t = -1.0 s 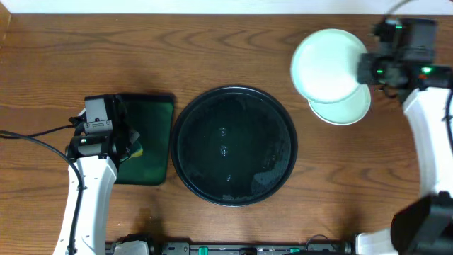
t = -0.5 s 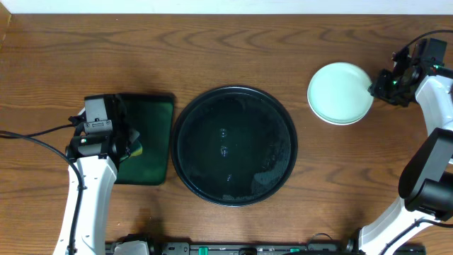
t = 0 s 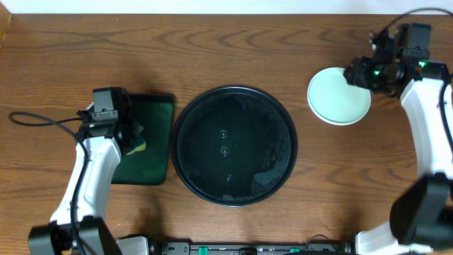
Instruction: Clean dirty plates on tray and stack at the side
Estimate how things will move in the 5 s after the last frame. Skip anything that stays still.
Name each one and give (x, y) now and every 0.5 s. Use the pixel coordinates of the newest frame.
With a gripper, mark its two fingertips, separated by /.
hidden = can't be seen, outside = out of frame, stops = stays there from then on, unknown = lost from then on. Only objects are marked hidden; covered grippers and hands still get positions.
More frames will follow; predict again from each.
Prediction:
robot's left gripper: (126, 127)/(127, 126) (125, 138)/(144, 120) (105, 138)/(127, 116) (101, 152)/(123, 130) (101, 152)/(123, 130) (101, 152)/(123, 130) (101, 152)/(123, 130) (101, 152)/(123, 130) (101, 152)/(123, 130) (102, 154)/(126, 133) (121, 142)/(154, 141)
robot's right gripper: (343, 70)/(358, 74) (305, 68)/(328, 66) (316, 98)/(341, 94) (312, 139)/(350, 134) (310, 159)/(346, 157) (317, 152)/(352, 148) (328, 148)/(364, 146) (332, 147)/(370, 146) stops

